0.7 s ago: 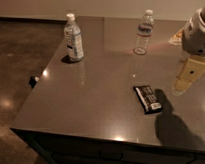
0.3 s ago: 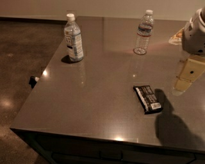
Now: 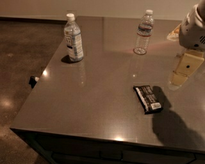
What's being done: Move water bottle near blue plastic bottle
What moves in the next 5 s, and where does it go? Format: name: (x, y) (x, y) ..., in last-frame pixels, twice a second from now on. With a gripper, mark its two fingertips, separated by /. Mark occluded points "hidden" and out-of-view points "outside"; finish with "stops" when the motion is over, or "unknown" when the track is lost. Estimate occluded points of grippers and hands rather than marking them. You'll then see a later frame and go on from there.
robot gripper: (173, 87)/(168, 38) (164, 75)/(164, 31) (155, 64)/(162, 26) (148, 53)/(161, 23) (145, 44)/(163, 19) (144, 38)/(166, 17) (143, 34)/(165, 16) (139, 32)/(160, 16) (137, 30)/(156, 16) (137, 29)/(153, 17) (140, 28)/(146, 21)

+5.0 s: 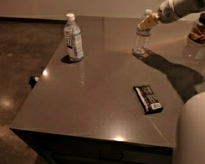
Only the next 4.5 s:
clear water bottle: (143, 33) (131, 32) (119, 31) (106, 33) (97, 35) (91, 37) (89, 38) stops
robot gripper: (140, 28)/(146, 21) (127, 28)/(133, 21) (115, 28)/(120, 21) (102, 30)/(108, 23) (93, 32)/(98, 25) (87, 34)/(92, 26) (85, 35)/(90, 28) (84, 37)/(89, 29) (83, 39)/(91, 26) (82, 41)/(92, 23)

